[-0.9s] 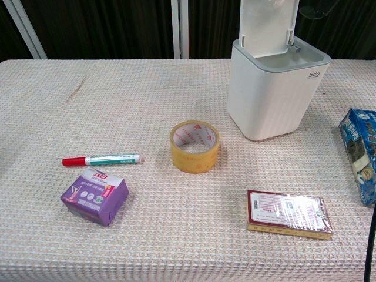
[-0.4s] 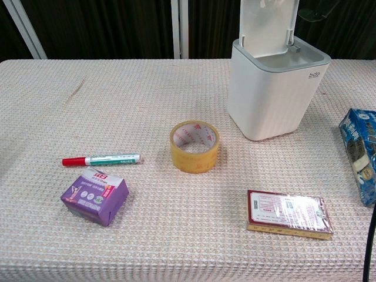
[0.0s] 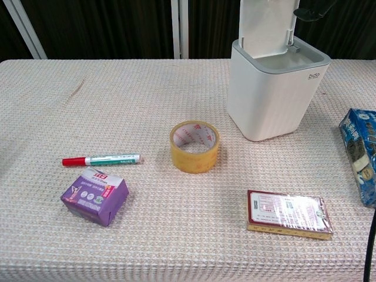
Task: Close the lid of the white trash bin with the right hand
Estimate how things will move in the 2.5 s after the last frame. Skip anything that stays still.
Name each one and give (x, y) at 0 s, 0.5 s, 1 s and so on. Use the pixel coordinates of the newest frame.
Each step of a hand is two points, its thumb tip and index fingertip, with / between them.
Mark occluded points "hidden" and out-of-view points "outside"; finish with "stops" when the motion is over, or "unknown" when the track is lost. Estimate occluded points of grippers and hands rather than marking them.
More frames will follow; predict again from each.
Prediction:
white trash bin lid: (267, 23) (286, 28) (286, 51) stops
right robot hand: (295, 12)/(276, 0) (323, 21)/(305, 0) (337, 61)/(314, 53) (331, 68)/(308, 57) outside outside

